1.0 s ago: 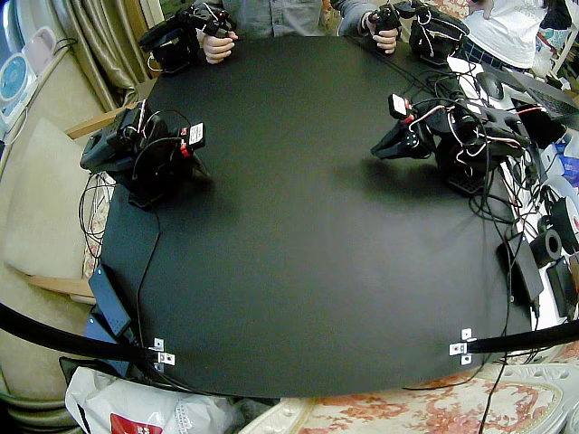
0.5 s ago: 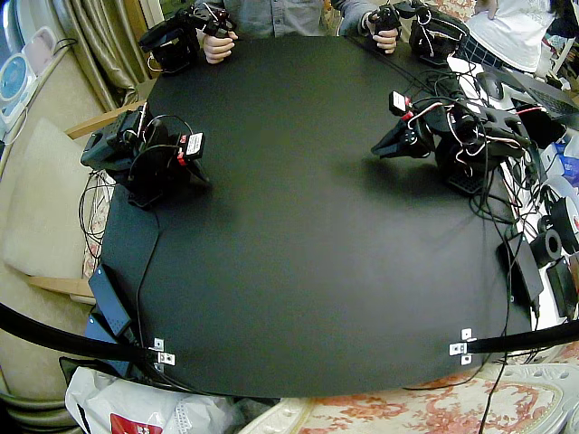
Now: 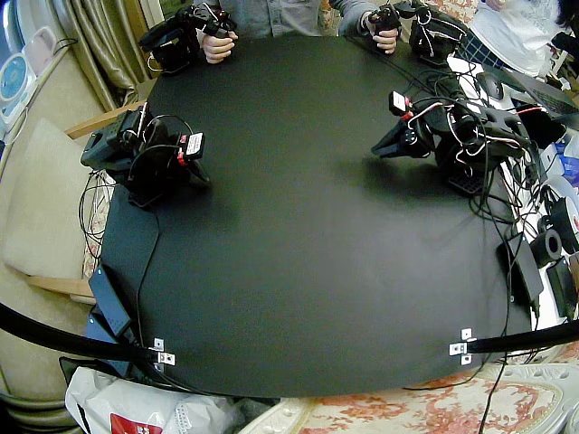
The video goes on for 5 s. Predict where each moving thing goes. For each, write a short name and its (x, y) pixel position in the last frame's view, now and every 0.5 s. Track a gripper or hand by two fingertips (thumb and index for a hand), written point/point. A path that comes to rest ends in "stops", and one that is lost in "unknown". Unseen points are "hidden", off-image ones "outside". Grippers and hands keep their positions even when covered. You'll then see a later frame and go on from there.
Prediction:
right gripper: (371, 150)/(378, 156) (371, 150)/(378, 156) (361, 135)/(367, 143) (348, 117)/(354, 126) (346, 93)/(351, 102) (346, 68)/(350, 75) (365, 42)/(369, 48) (398, 16)/(401, 20) (418, 6)/(420, 11) (418, 15)/(420, 22) (407, 49)/(410, 57)
operator's right hand: (373, 18)/(379, 33) (371, 17)/(380, 33) (371, 10)/(380, 22) (371, 2)/(380, 7) outside outside outside outside outside outside outside
standing person's left hand: (488, 1)/(498, 9) outside outside (262, 44)/(209, 39) (221, 28)/(176, 33) (170, 8)/(135, 25) outside outside outside outside outside
standing person's right hand: outside (528, 5)/(546, 22) (492, 6)/(509, 20) (447, 7)/(464, 18) outside outside outside outside outside outside (505, 67)/(526, 85)

